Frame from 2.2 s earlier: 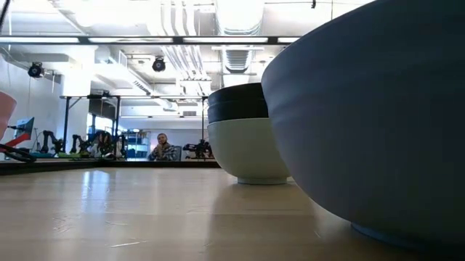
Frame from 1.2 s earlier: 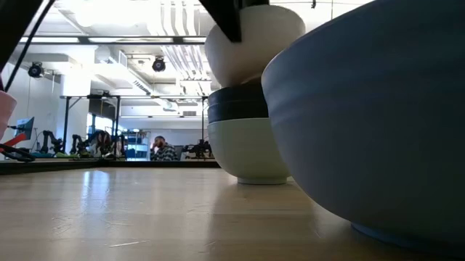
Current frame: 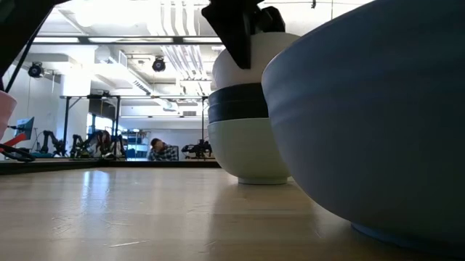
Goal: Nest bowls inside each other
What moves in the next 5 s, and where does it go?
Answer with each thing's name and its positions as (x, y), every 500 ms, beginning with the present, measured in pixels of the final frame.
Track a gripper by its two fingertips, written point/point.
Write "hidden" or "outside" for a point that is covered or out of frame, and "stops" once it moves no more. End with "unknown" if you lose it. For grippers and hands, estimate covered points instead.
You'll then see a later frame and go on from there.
beige bowl: (264, 71) (262, 75) (262, 75) (260, 74) (257, 75) (248, 69) (250, 59) (252, 61) (252, 77) (250, 102) (251, 106)
pale green bowl: (261, 150) (261, 150) (261, 150) (259, 150) (256, 150) (248, 149) stops
black bowl: (261, 133) (261, 133) (261, 133) (259, 132) (256, 131) (248, 129) (248, 129) (248, 129) (248, 129) (250, 132) (251, 133)
black bowl: (261, 117) (261, 117) (261, 116) (259, 115) (256, 114) (248, 112) (248, 112) (248, 112) (248, 112) (250, 116) (251, 117)
robot's left gripper: (244, 68)/(243, 68) (262, 29)/(253, 17) (253, 33)/(252, 29) (248, 36)/(248, 31) (243, 48)/(243, 44) (237, 35)/(237, 35) (235, 23)/(235, 23) (226, 45)/(226, 45) (224, 52)/(224, 52) (220, 86)/(220, 86) (233, 60)/(226, 55)

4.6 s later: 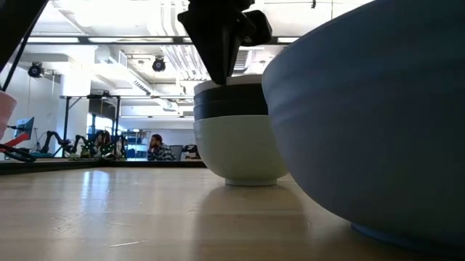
robot's left gripper: (220, 85)/(220, 85) (238, 56)/(230, 50) (266, 75)/(267, 73) (263, 84)/(264, 81) (258, 93)/(259, 91) (248, 40)/(249, 37) outside outside outside outside outside
robot's right gripper: outside outside outside outside outside outside outside outside (337, 62)/(339, 64) (350, 96)/(357, 100) (352, 138)/(358, 139)

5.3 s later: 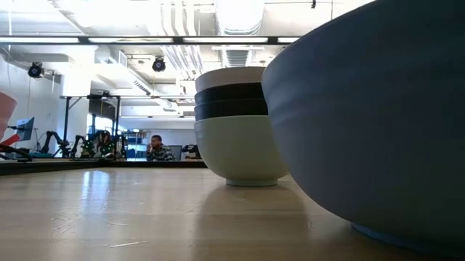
lavender bowl: hidden hidden (292, 1) hidden hidden (238, 20) (246, 30) (247, 40) (253, 55) (251, 64) (249, 70)
robot's right gripper: (354, 149)/(357, 150) (341, 115)/(341, 115) outside outside outside outside (264, 7)/(263, 7) (260, 24)/(260, 24) (270, 42)/(269, 43) (269, 51)/(269, 51) (270, 59)/(269, 59)

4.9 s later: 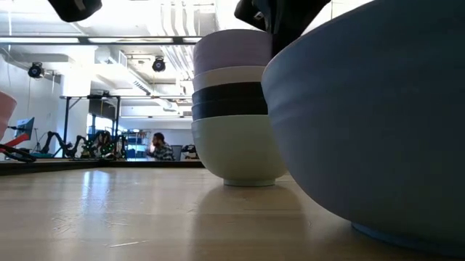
beige bowl: (248, 101) (252, 103) (256, 104) stops
lavender bowl: (248, 69) (252, 76) (256, 83) (259, 78) (259, 78) (259, 78) (259, 78) (259, 81) stops
pale green bowl: (248, 149) (252, 149) (256, 149) stops
black bowl: (248, 132) (252, 132) (256, 133) stops
black bowl: (248, 116) (252, 117) (256, 117) stops
robot's right gripper: (269, 58)/(268, 59) (278, 63)/(278, 63) (285, 72)/(284, 72) (282, 64)/(281, 65) (271, 25)/(262, 34) (260, 20)/(259, 21) (267, 36)/(267, 36) (257, 35)/(257, 35) (253, 8)/(253, 8) outside outside

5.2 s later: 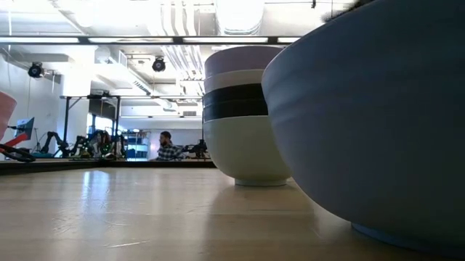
black bowl: hidden hidden hidden hidden hidden hidden (333, 9) (297, 10) (261, 12) (253, 11) (286, 9)
robot's right gripper: (319, 24)/(319, 24) (407, 75)/(408, 77) (407, 99)/(408, 107) (424, 122)/(422, 129) (427, 141)/(425, 144) (420, 116)/(420, 116) (324, 25)/(324, 25) (257, 24)/(257, 25) (250, 42)/(250, 43) (284, 37)/(285, 37) (303, 5)/(303, 6)

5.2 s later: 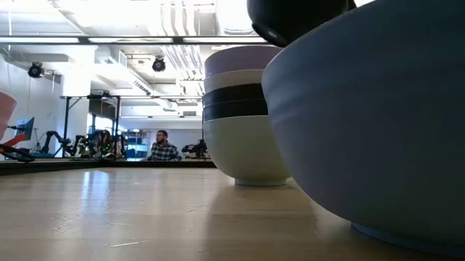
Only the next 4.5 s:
black bowl: (299, 8) (285, 28) (270, 47) (256, 67) stops
robot's right gripper: (314, 33)/(314, 33) (291, 49)/(291, 49) (266, 65)/(266, 66) (272, 70)/(272, 72) (272, 50)/(276, 59) (268, 14)/(268, 17) (257, 24)/(257, 25) (264, 59)/(264, 59) (267, 61)/(267, 61) (274, 5)/(274, 6)

